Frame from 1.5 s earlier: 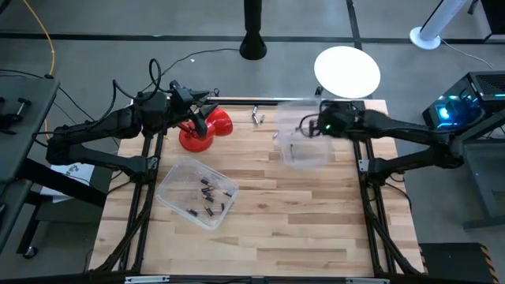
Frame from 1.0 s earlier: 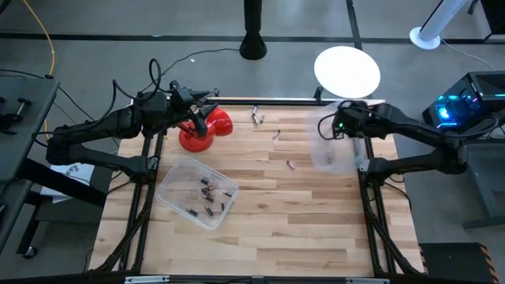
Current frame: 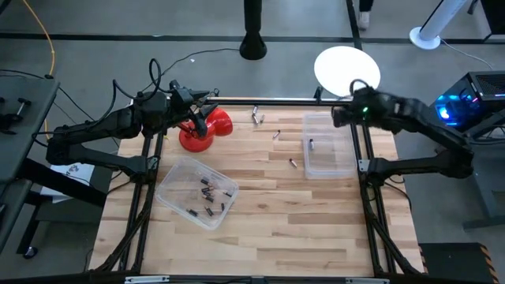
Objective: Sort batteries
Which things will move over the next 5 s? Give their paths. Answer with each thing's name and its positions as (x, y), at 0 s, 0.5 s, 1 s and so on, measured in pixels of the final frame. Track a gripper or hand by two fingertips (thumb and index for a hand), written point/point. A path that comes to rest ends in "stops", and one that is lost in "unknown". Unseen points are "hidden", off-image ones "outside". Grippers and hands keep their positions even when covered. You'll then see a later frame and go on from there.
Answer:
clear rectangular plastic container: (329, 145) (329, 145) (329, 145) (329, 145) (329, 145) (329, 145) (329, 145) (329, 145) (329, 145) (328, 144) (331, 130)
silver battery: (312, 144) (316, 144) (321, 144) (321, 144) (318, 144) (317, 144) (318, 144) (318, 144) (318, 144) (318, 144) (320, 129)
robot's left gripper: (210, 92)/(218, 103) (212, 95)/(219, 106) (213, 96)/(220, 107) (214, 97)/(220, 109) (214, 100)/(220, 111) (214, 100)/(220, 112) (214, 100)/(220, 112) (218, 99)/(224, 109) (254, 120)/(258, 131) (253, 119)/(256, 130) (251, 114)/(255, 124)
robot's right gripper: (339, 112)/(350, 110) (264, 115)/(271, 112) (263, 123)/(271, 121) (272, 135)/(280, 132) (271, 137)/(279, 135) (270, 141)/(275, 139) (270, 118)/(270, 118) (323, 125)/(323, 124) (312, 137)/(319, 135) (308, 187)/(308, 187) (316, 161)/(316, 161)

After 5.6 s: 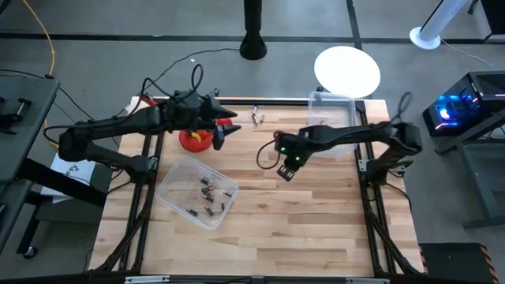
silver battery: hidden hidden (294, 164) hidden hidden (323, 133) (322, 133) stops
robot's left gripper: (237, 116)/(241, 127) (237, 113)/(240, 124) (236, 112)/(240, 123) (236, 113)/(240, 123) (236, 113)/(240, 124) (236, 112)/(240, 123) (220, 95)/(226, 105) (214, 94)/(220, 104) stops
robot's right gripper: (288, 168)/(288, 167) (285, 166)/(288, 160) (290, 169)/(294, 162) (276, 162)/(277, 162) (318, 120)/(318, 120) (317, 115)/(324, 113) (269, 108)/(276, 106) (259, 112)/(266, 111) (261, 118)/(267, 118) (278, 123)/(278, 122) (279, 126)/(279, 126)

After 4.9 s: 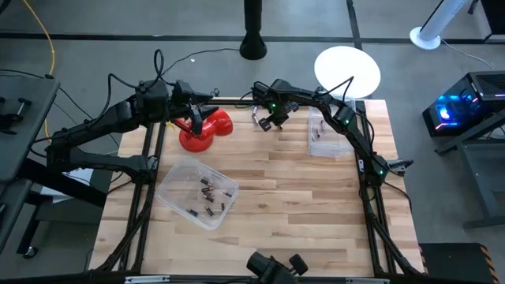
robot's left gripper: (213, 97)/(218, 107) (213, 98)/(219, 106) (212, 96)/(218, 105) (223, 98)/(228, 106) (253, 109)/(257, 117) (258, 106)/(265, 113) (260, 115)/(267, 119) (251, 116)/(260, 116) (249, 119)/(257, 119) (248, 122)/(253, 122) (246, 117)/(249, 120)
robot's right gripper: (279, 125)/(279, 125) (278, 135)/(281, 132) (280, 138)/(280, 138) (293, 110)/(293, 110) (339, 115)/(339, 115) (327, 128)/(333, 127) (321, 126)/(328, 124) (321, 126)/(328, 124) (320, 126)/(327, 123) stops

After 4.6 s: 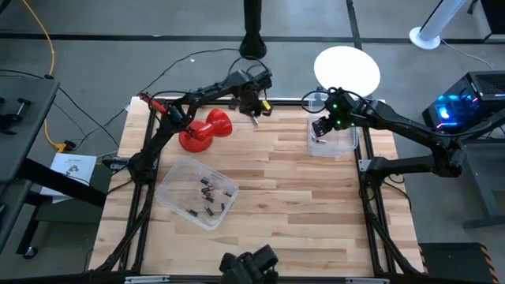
robot's left gripper: (251, 118)/(255, 118) (250, 115)/(253, 117) (253, 118)/(253, 122) (255, 116)/(252, 120) (255, 119)/(253, 122) (255, 121)/(254, 123) (245, 121)/(243, 123) (244, 123)/(244, 124) (253, 120)/(253, 121) (223, 180)/(223, 182) (206, 212)/(206, 214)
robot's right gripper: (319, 124)/(325, 121) (317, 123)/(323, 120) (314, 120)/(321, 119) (313, 117)/(320, 115) (313, 117)/(320, 116) (311, 121)/(317, 119) (309, 125)/(315, 123) (309, 125)/(315, 123) (309, 123)/(316, 121) (299, 117)/(305, 114) (290, 112)/(294, 109)

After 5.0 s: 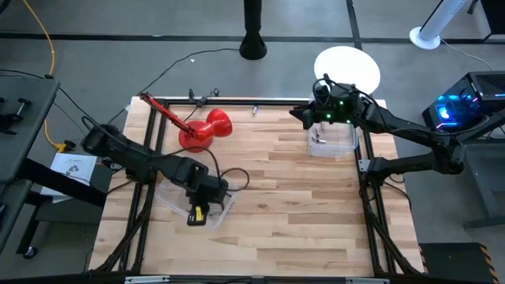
clear container with black batteries: (197, 192) (198, 189) (199, 186) (199, 186) (200, 186) stops
robot's left gripper: (206, 212)/(206, 214) (207, 177)/(209, 182) (198, 171)/(203, 180) (200, 163)/(206, 172) (205, 163)/(210, 172) (206, 162)/(211, 171) (207, 161)/(212, 170) (207, 160)/(213, 169) (213, 155)/(218, 163) (190, 110)/(199, 118) (184, 86)/(193, 88)
robot's right gripper: (290, 112)/(294, 109) (258, 118)/(262, 116) (249, 108)/(256, 106) (252, 111)/(258, 111) (254, 113)/(259, 114) (257, 113)/(260, 113) (264, 103)/(264, 103) (269, 91)/(269, 91) (258, 95)/(258, 95) (245, 94)/(245, 94) (242, 94)/(242, 94)

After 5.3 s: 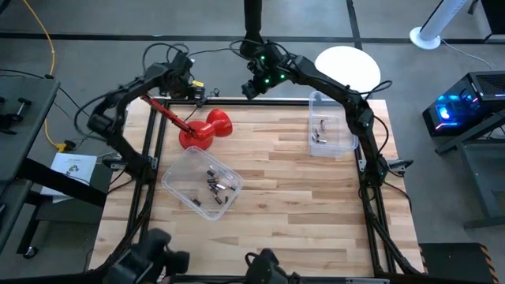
silver battery: hidden hidden hidden hidden hidden (305, 206) (322, 234) (339, 263) hidden hidden hidden
hand on the left: (169, 278)/(162, 272) (176, 267)/(166, 261) outside outside outside outside outside outside outside outside outside
robot's left gripper: (186, 98)/(192, 99) (192, 104)/(197, 105) (190, 104)/(194, 105) (205, 115)/(206, 115) (202, 95)/(202, 95) (199, 76)/(199, 76) (210, 83)/(211, 83) (229, 92)/(229, 92) (231, 95)/(231, 95) (228, 101)/(228, 101) (227, 102)/(228, 103)
robot's right gripper: (243, 93)/(243, 93) (248, 92)/(248, 92) (247, 90)/(247, 90) (244, 89)/(244, 89) (247, 93)/(247, 93) (302, 186)/(302, 186) (345, 263)/(345, 263) (340, 258)/(340, 258) (323, 264)/(323, 264) (334, 267)/(334, 262) (344, 275)/(340, 262)

